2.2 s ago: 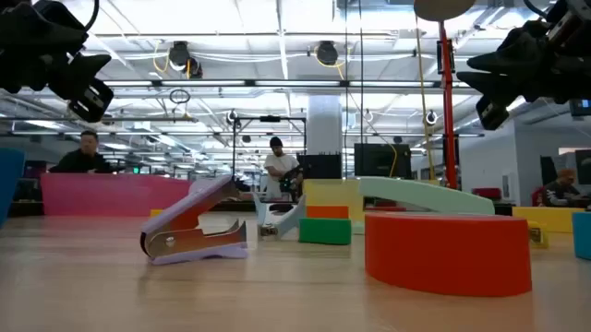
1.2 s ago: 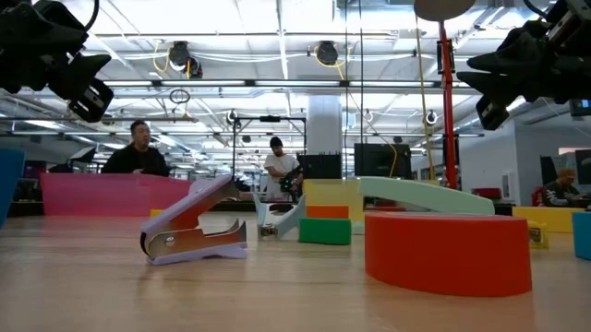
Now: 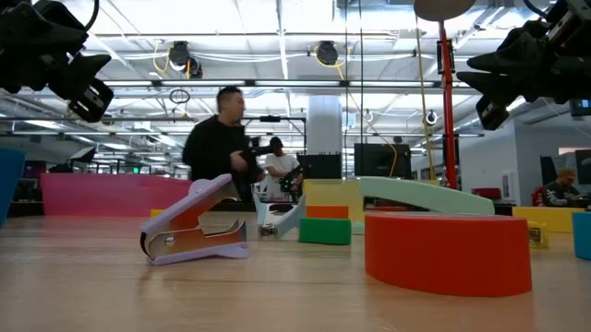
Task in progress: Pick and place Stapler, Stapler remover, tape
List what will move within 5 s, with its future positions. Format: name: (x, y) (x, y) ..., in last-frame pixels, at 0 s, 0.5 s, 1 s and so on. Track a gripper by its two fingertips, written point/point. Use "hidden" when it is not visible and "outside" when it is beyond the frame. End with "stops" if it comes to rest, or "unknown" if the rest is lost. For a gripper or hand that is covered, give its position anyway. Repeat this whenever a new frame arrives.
robot's left gripper: (105, 56)/(85, 36) (105, 56)/(85, 36) (106, 56)/(85, 37) (106, 56)/(85, 37) (123, 66)/(108, 49) (132, 71)/(120, 55) stops
robot's right gripper: (465, 65)/(459, 75) (465, 65)/(458, 75) (465, 64)/(459, 75) (462, 66)/(457, 76) (483, 52)/(474, 62) outside outside outside outside outside outside

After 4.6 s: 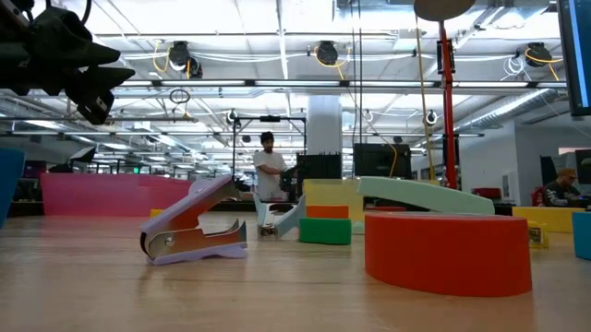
black stapler: hidden hidden hidden hidden hidden hidden hidden hidden hidden (441, 41) (383, 77)
robot's left gripper: (132, 71)/(120, 55) (132, 71)/(120, 55) (132, 71)/(120, 55) (132, 71)/(120, 55) (132, 71)/(120, 55) (132, 71)/(120, 55) (132, 71)/(120, 55) (133, 49)/(120, 32) (146, 68)/(138, 52) (161, 53)/(154, 35) (184, 22)/(177, 4)
robot's right gripper: outside outside outside outside outside outside outside outside outside (464, 77)/(452, 80) (367, 109)/(370, 103)

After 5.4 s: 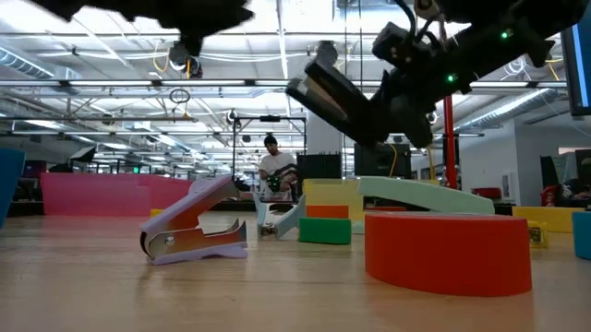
black stapler: (337, 105) (346, 125) (352, 137) (352, 138) (350, 137) (347, 135) (345, 134) (342, 133) (308, 123) (232, 106) (153, 98)
robot's left gripper: (258, 15)/(257, 1) (325, 55)/(330, 57) (328, 71)/(333, 76) (332, 73)/(340, 81) (340, 90)/(347, 108) (347, 103)/(351, 122) (350, 116)/(355, 131) (350, 125)/(354, 133) (315, 108)/(319, 118) (221, 79)/(229, 88) (148, 90)/(160, 95)
robot's right gripper: (355, 131)/(357, 122) (373, 159)/(373, 150) (373, 161)/(373, 152) (373, 161)/(373, 152) (370, 160)/(370, 152) (367, 158)/(367, 150) (366, 158)/(366, 151) (367, 162)/(366, 153) (373, 162)/(375, 145) (390, 140)/(395, 127) (418, 141)/(417, 126)

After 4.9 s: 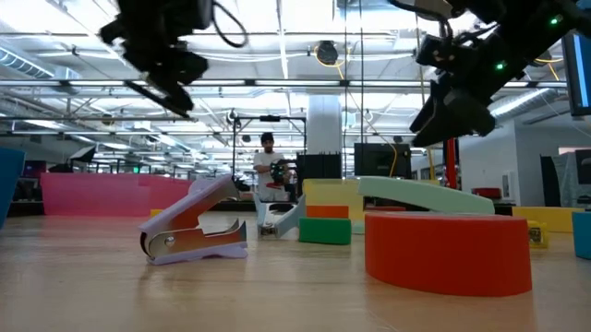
black stapler: (161, 92) (125, 123) (155, 146) (142, 163) (139, 166) (131, 164) (117, 165) (119, 181) (123, 193) hidden hidden
robot's left gripper: (159, 87)/(170, 93) (125, 116)/(138, 118) (154, 142)/(166, 143) (137, 162)/(150, 163) (131, 167)/(144, 168) (149, 149)/(161, 149) (123, 153)/(137, 156) (119, 178)/(132, 182) (118, 185)/(130, 189) (109, 186)/(130, 194) (117, 166)/(139, 171)
robot's right gripper: (414, 145)/(415, 130) (452, 109)/(436, 105) (496, 48)/(461, 66) (496, 50)/(461, 68) (495, 50)/(461, 67) (495, 50)/(461, 67) (499, 74)/(465, 89) (508, 70)/(470, 88) (508, 70)/(470, 88) (506, 67)/(469, 86) (506, 65)/(468, 85)

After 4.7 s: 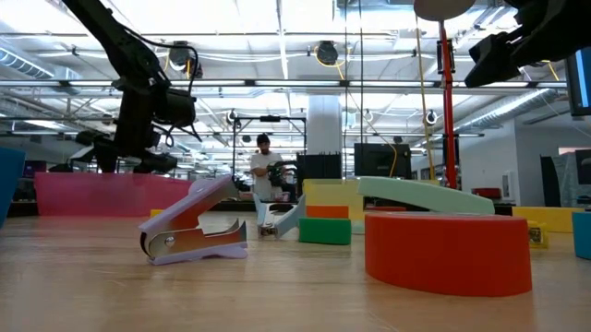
mint green stapler: (425, 207) (425, 207) (425, 207) (425, 207) (425, 207) (425, 207) (423, 207) (421, 207) (417, 204) (412, 200) (408, 195)
robot's left gripper: (109, 185)/(132, 193) (135, 151)/(154, 151) (198, 140)/(209, 135) (201, 137)/(205, 127) (207, 127)/(210, 117) (207, 127)/(211, 117) (207, 127)/(211, 117) (207, 127)/(211, 118) (207, 127)/(211, 117) (222, 104)/(226, 92) (263, 103)/(268, 96)
robot's right gripper: (506, 65)/(468, 85) (503, 60)/(466, 81) (481, 24)/(446, 52) (427, 79)/(402, 84) (446, 167)/(432, 166) (459, 188)/(444, 187) (468, 188)/(452, 191) (468, 222)/(447, 216) (457, 224)/(442, 219) (452, 220)/(442, 216) (451, 213)/(440, 208)

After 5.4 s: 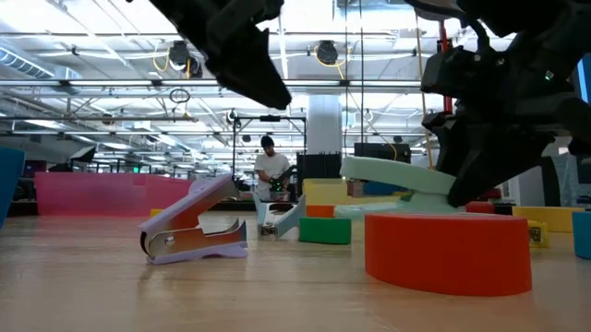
mint green stapler: (405, 191) (387, 150) (368, 109) (357, 94) (350, 97) (344, 100) (303, 109) (213, 115) (167, 120) (160, 157) (152, 163)
robot's left gripper: (288, 107)/(295, 102) (299, 90)/(305, 82) (321, 60)/(330, 57) (341, 77)/(352, 83) (339, 95)/(349, 103) (344, 99)/(350, 104) (305, 116)/(310, 121) (215, 113)/(222, 121) (164, 125)/(174, 129) (158, 166)/(169, 167) (150, 171)/(162, 171)
robot's right gripper: (444, 202)/(432, 197) (427, 146)/(419, 143) (396, 105)/(394, 99) (390, 121)/(389, 113) (378, 112)/(378, 105) (379, 113)/(378, 107) (386, 123)/(383, 107) (411, 142)/(407, 123) (432, 158)/(422, 136) (448, 141)/(434, 125) (510, 85)/(467, 99)

